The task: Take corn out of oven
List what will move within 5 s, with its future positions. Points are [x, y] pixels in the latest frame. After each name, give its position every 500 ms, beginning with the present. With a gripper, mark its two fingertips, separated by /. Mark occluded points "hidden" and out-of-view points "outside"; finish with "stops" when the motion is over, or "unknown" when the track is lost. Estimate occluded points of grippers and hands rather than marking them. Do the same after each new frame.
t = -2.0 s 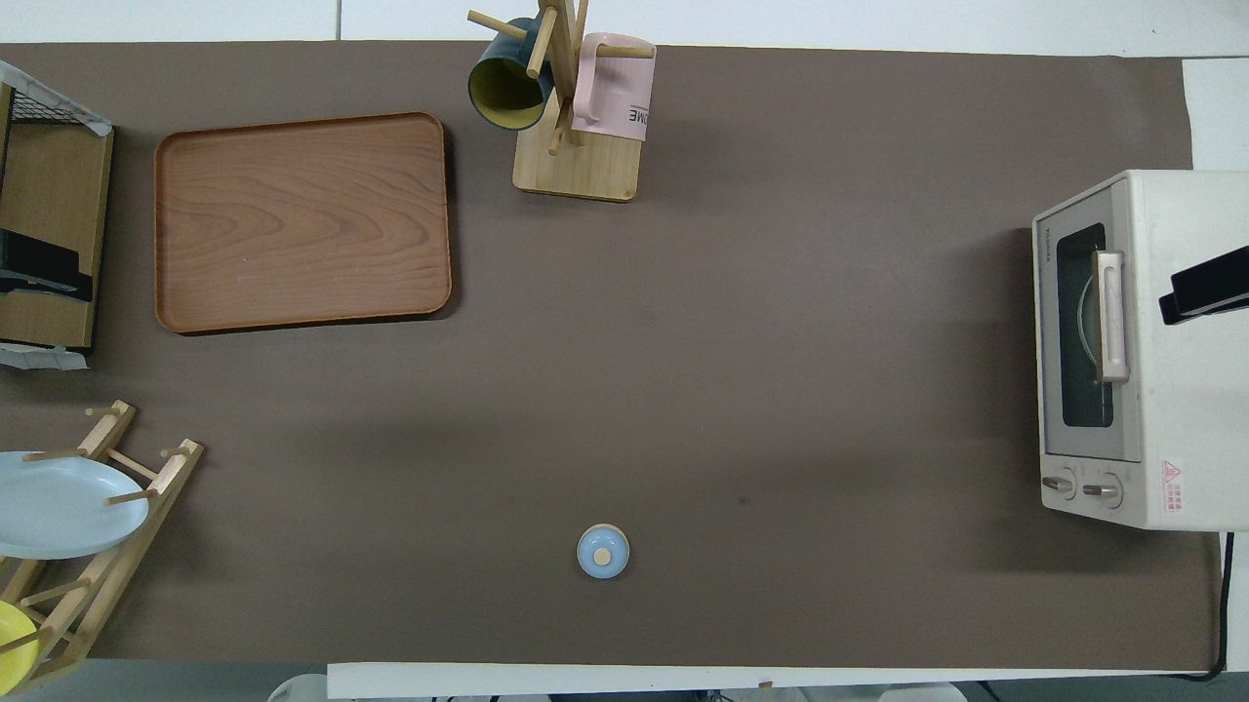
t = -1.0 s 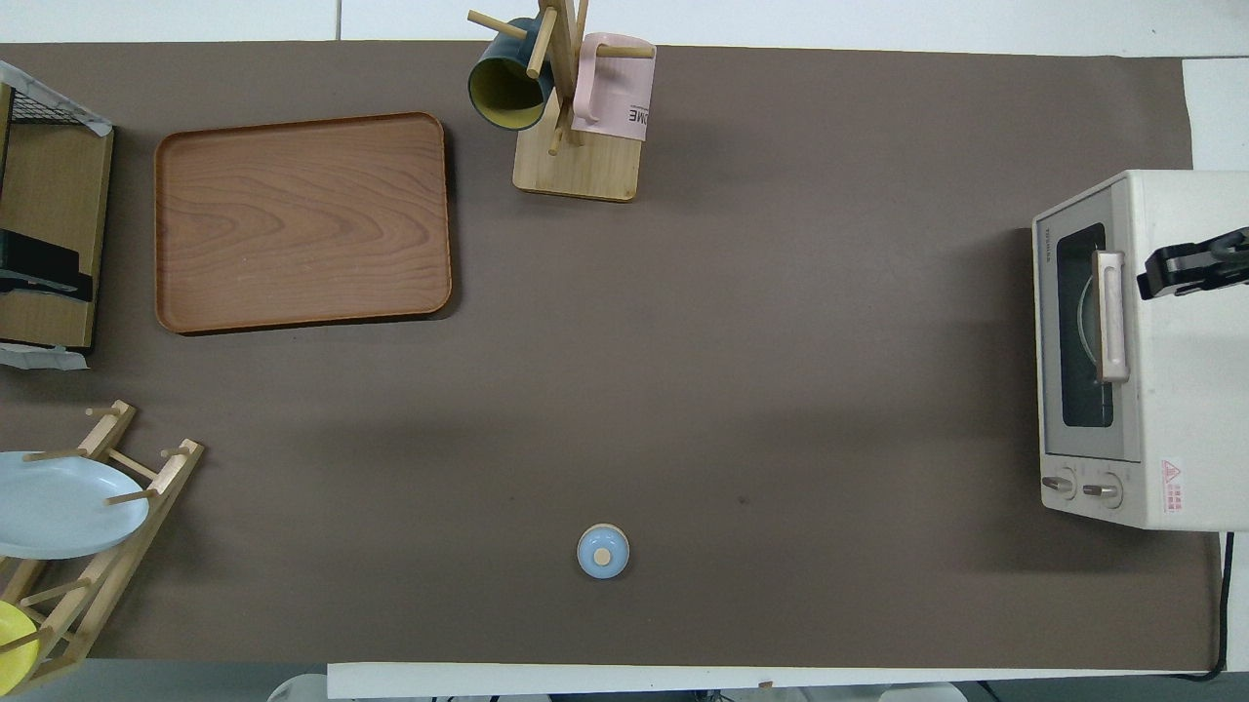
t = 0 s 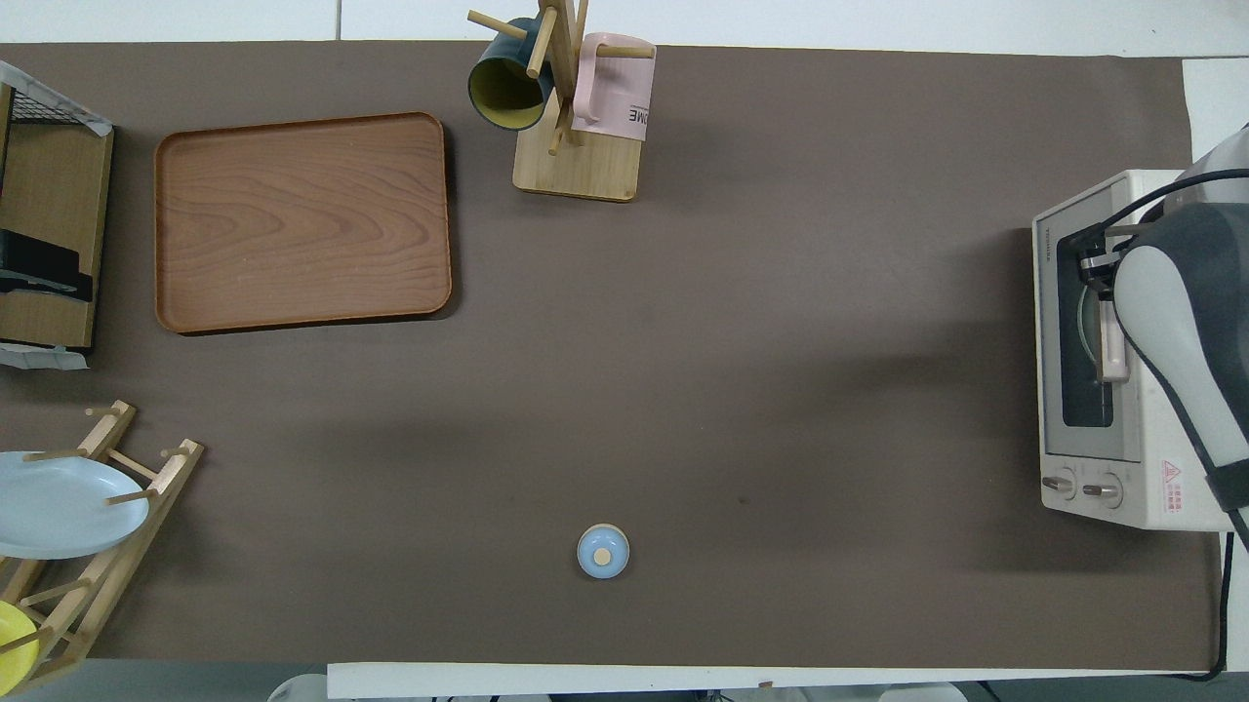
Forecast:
toaster oven door: [1085, 324] [1081, 324] [1016, 331] [980, 335] stops
pale green plate: [1147, 318] [1147, 318] [1107, 319] [1081, 320] [1081, 320] [1081, 320] [1081, 320] [1081, 320] hidden [830, 326] [673, 343]
yellow corn cob: hidden hidden [1106, 318] [1099, 318] [1099, 318] [1099, 318] [1099, 318] [1099, 318] hidden [841, 321] [677, 340]
robot's right gripper: [1105, 290]/[1104, 290] [1086, 292]/[1085, 292] [940, 282]/[939, 282] [901, 282]/[900, 282] [848, 260]/[831, 260] [983, 273]/[918, 274] [1036, 286]/[974, 285] [1007, 299]/[984, 299] [941, 304]/[937, 305] [683, 324]/[681, 324] [540, 346]/[538, 346]

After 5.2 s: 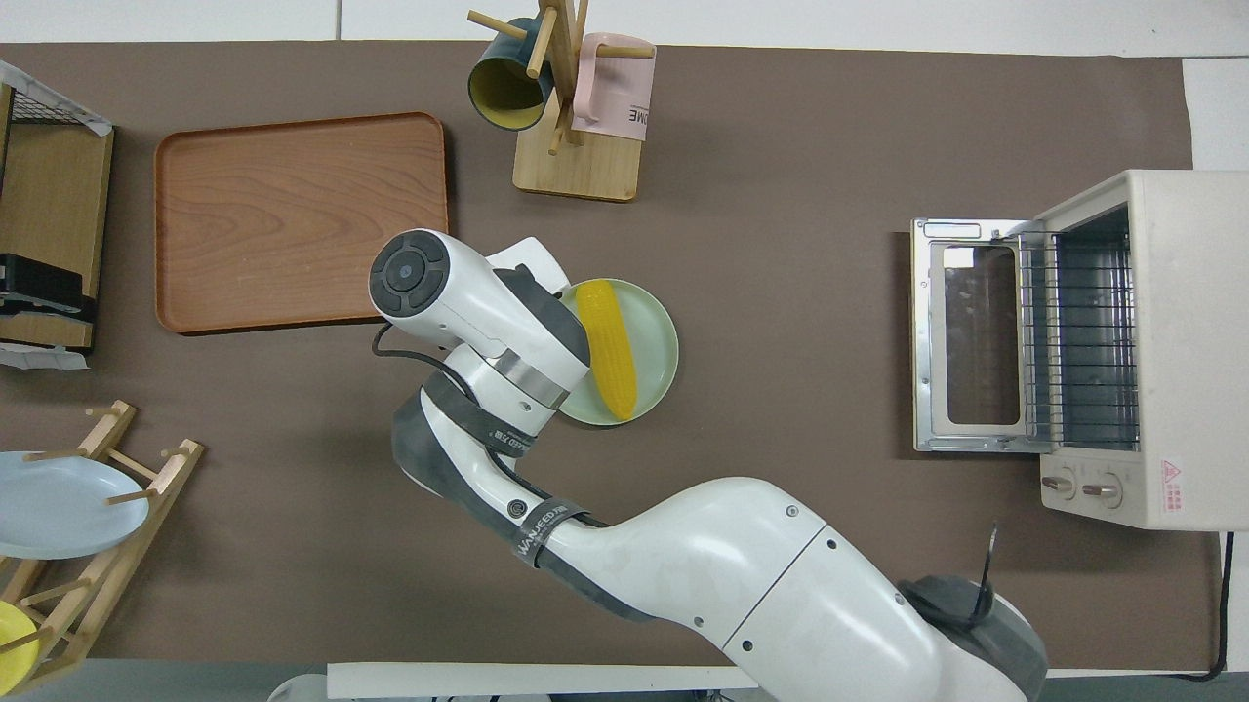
toaster oven door: [980, 335] [980, 335] [980, 335] [980, 335] [980, 335] [980, 335] [995, 333] [1071, 325] [1085, 324] stops
yellow corn cob: [607, 349] [607, 349] [607, 349] [607, 349] [591, 332] [415, 260] [332, 212] [326, 203] stops
robot's left gripper: [78, 310]/outside [229, 304]/[137, 324] [555, 337]/[484, 359] [626, 328]/[561, 350] [616, 333]/[579, 347] [413, 245]/[370, 255] [337, 192]/[297, 199] [310, 201]/[234, 206] [130, 240]/[23, 246] [81, 254]/outside [89, 265]/outside
robot's right gripper: [543, 341]/[535, 340] [670, 255]/[595, 247] [879, 278]/[823, 281] [877, 317]/[876, 317] [890, 319]/[889, 320] [898, 325]/[897, 325] [923, 318]/[922, 318] [1073, 297]/[1070, 298] [1134, 293]/[1101, 301] outside/[1203, 282] outside/[1205, 295]

